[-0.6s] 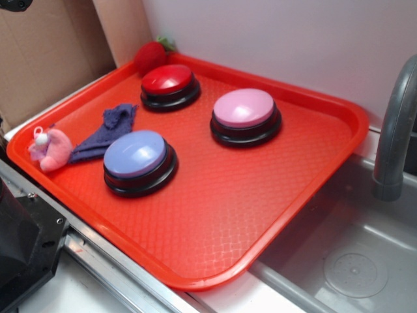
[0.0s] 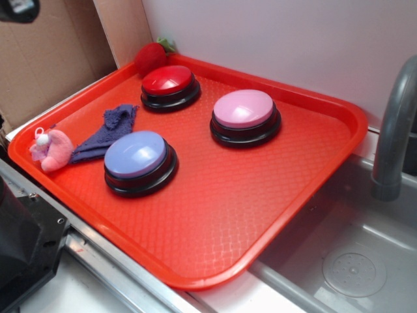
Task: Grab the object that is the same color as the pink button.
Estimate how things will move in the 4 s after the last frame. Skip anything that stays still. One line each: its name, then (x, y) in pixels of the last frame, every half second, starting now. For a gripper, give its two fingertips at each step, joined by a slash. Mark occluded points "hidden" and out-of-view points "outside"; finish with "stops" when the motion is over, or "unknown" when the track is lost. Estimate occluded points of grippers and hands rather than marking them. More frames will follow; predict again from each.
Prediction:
pink plush toy: (51, 149) (51, 149) (51, 149) (53, 149) (54, 149) (56, 148) (57, 133) (57, 94) (57, 56)
robot's right gripper: outside/(23, 18) outside/(54, 43) (14, 95)/(70, 87) (15, 137)/(66, 127) (29, 154)/(76, 142) (43, 153)/(78, 143) (44, 150)/(71, 143) (49, 100)/(77, 97) (65, 58)/(90, 59)

